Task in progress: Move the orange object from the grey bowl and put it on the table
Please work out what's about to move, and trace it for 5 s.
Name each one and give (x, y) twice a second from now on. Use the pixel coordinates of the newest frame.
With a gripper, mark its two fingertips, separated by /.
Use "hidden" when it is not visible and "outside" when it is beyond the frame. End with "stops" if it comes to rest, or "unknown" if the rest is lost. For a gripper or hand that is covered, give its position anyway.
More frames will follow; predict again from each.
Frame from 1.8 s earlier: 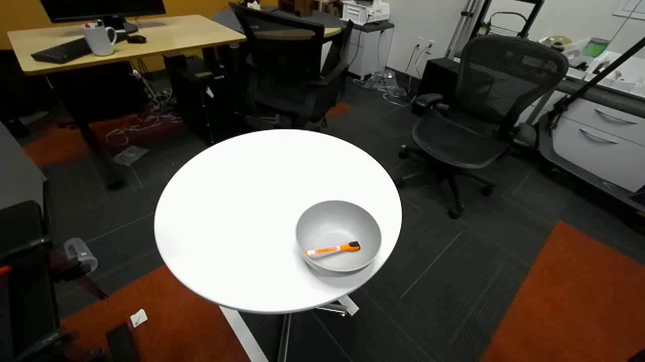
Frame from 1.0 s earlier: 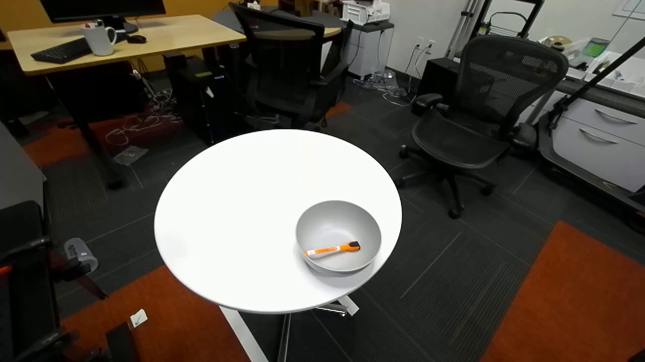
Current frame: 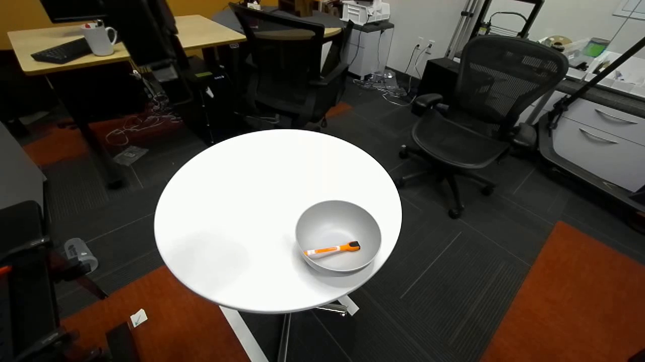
gripper: (185, 96)/(183, 68) (246, 132)/(237, 102) (279, 157)/(267, 127) (292, 187)/(279, 154) (295, 188)/(281, 155) (303, 197)/(289, 164) (334, 213)/(315, 180) (347, 220)/(327, 188) (346, 234)/(328, 203) (342, 248)/(326, 215) (345, 255)/(333, 222)

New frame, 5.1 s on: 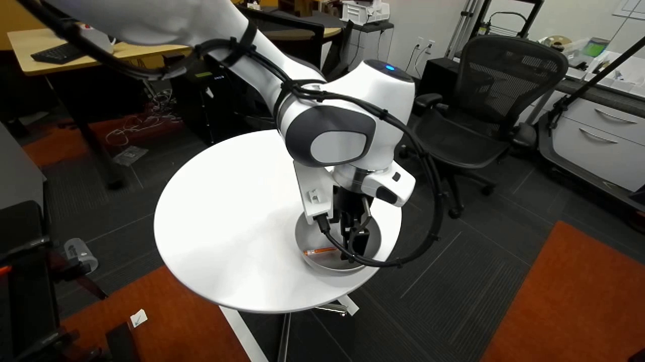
orange marker: (334, 249) (334, 249) (333, 241) (331, 231) (329, 214) (325, 187) (302, 161) (277, 152) (268, 157) (269, 162) (271, 167)
gripper: (346, 257)/(334, 224) (347, 259)/(339, 235) (348, 252)/(345, 245) (349, 245)/(347, 239) (349, 219)/(347, 213) (347, 192)/(346, 186) (318, 163)/(316, 159) (290, 150)/(287, 147) (280, 157)/(276, 155) (283, 159)/(278, 157) (295, 155)/(280, 148)

